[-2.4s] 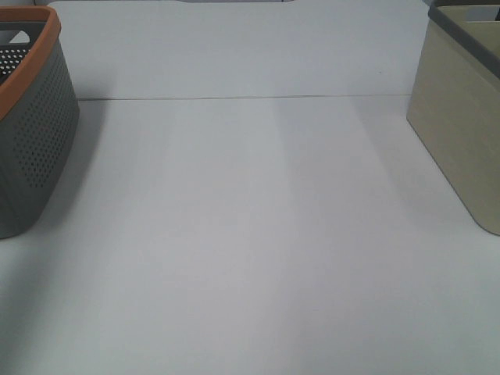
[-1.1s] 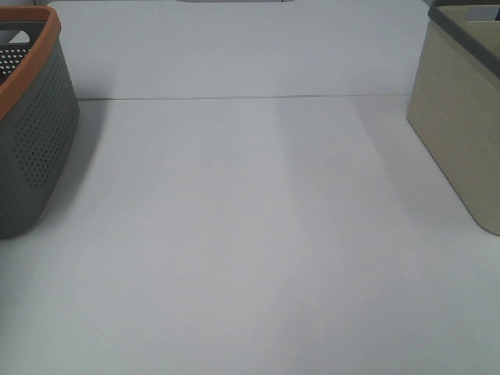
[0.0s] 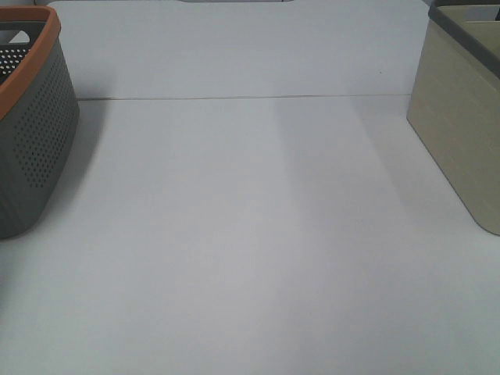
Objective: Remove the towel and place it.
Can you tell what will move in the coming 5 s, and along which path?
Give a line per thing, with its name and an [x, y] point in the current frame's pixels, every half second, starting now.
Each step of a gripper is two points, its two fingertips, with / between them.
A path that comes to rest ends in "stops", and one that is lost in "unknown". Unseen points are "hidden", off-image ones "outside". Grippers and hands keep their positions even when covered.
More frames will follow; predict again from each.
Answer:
dark navy towel: hidden hidden hidden hidden hidden [2, 69] hidden hidden [23, 60] [92, 49] [217, 59]

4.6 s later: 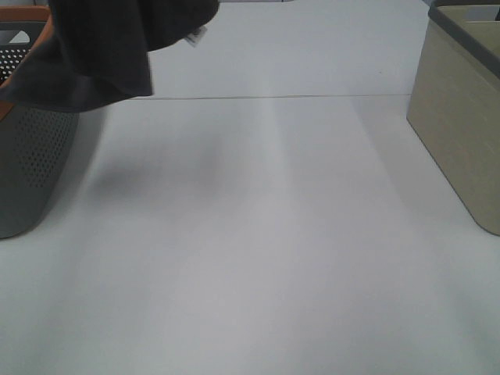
dark navy towel: [105, 47] [236, 61] [233, 69] [245, 76] [244, 80] [242, 84] [247, 81] [247, 80] [241, 84] [238, 89] [230, 95]
right gripper: outside [459, 58]/[466, 47] [387, 57]/[395, 47] [339, 72]/[381, 51] [304, 86]/[343, 64] [269, 101]/[305, 78] [255, 118]/[284, 99] [257, 127]/[277, 114] [273, 127]/[282, 120] [316, 91]/[319, 86] [322, 28]/[326, 22]

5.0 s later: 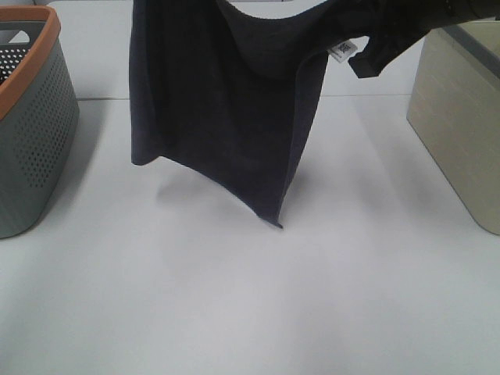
dark navy towel: [230, 95] [255, 67] [241, 57] [252, 56] [246, 56] [249, 86] [254, 120] [258, 153] [258, 174] [258, 194] [258, 194]
left gripper: outside outside outside outside outside outside outside [168, 158]/[175, 159] [152, 169]/[170, 175] [136, 179]/[165, 190] [119, 164]/[172, 182]
right gripper: [322, 28]/[326, 22] outside [297, 6]/[302, 5] outside [306, 6]/[311, 6] [322, 61]/[327, 61] [340, 124]/[346, 124] [356, 184]/[364, 185] [349, 209]/[371, 215] [343, 230]/[379, 240] [339, 191]/[385, 204]

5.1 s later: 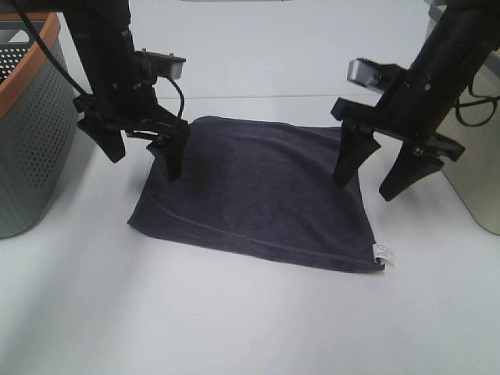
left gripper: [116, 162]/[173, 180] [102, 63]/[171, 72] outside outside outside outside outside outside outside outside outside
right gripper: [338, 186]/[386, 199] [372, 53]/[426, 66] outside outside outside outside outside outside outside outside outside

